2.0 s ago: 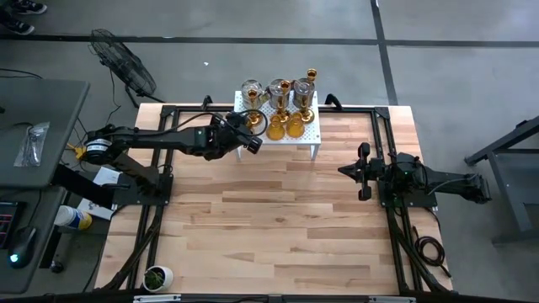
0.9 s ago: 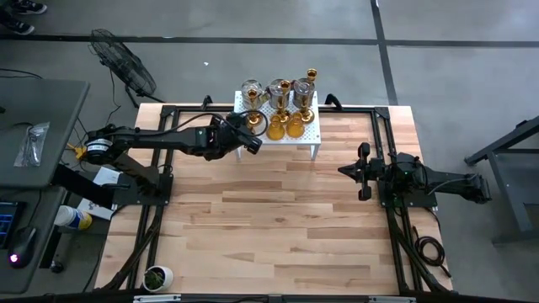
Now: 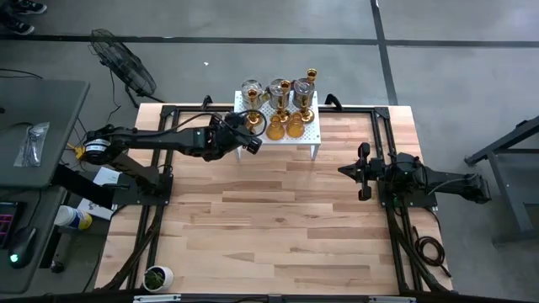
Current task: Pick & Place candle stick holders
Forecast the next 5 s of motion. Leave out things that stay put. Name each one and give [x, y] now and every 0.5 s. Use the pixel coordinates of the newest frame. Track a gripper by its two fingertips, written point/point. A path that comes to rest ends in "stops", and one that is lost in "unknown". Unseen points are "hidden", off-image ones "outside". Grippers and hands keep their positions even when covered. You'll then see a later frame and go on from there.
robot's left gripper: [242, 119]/[252, 126] [240, 118]/[255, 128] [234, 122]/[250, 133] [236, 141]/[246, 152] [243, 146]/[243, 147] [243, 142]/[243, 142] [244, 142]/[244, 142] [243, 140]/[243, 140] [243, 139]/[243, 139] [244, 138]/[244, 138] [238, 147]/[238, 147]

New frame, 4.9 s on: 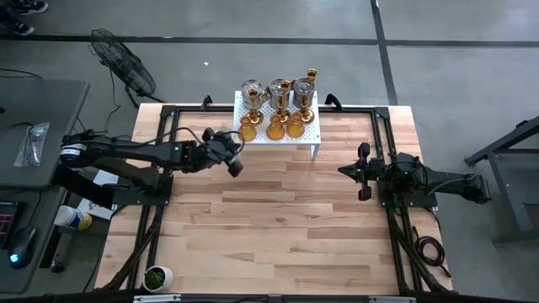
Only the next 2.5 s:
robot's left gripper: [241, 144]/[241, 144] [232, 152]/[232, 152] [229, 166]/[229, 166] [223, 170]/[223, 170] [217, 171]/[217, 171] [214, 175]/[214, 175]

